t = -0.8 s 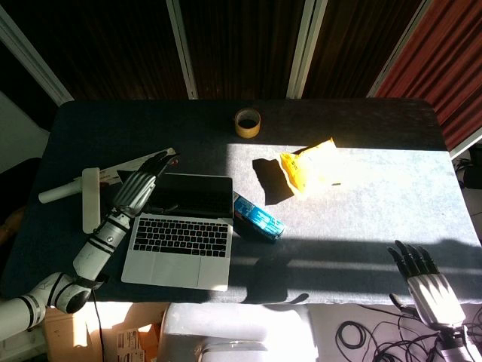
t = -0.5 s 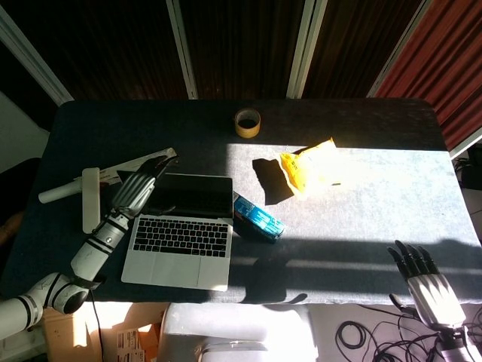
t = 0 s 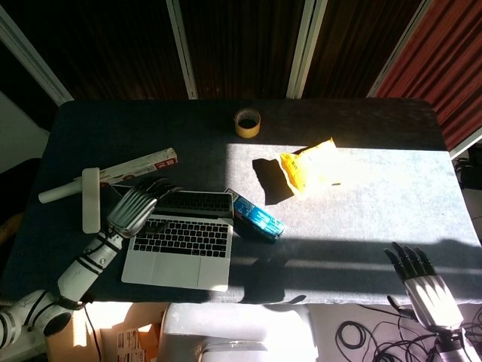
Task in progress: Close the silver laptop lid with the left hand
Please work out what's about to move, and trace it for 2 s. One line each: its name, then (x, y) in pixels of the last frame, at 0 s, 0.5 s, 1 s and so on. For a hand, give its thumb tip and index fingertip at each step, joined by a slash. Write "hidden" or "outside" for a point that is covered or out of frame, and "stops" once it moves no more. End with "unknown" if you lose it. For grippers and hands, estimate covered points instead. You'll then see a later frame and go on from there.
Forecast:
silver laptop: (177, 240) (174, 250) stops
left robot hand: (167, 224)/(182, 189) (151, 279)/(175, 248) (146, 311)/(175, 280) (148, 321)/(176, 287) (115, 305)/(125, 261)

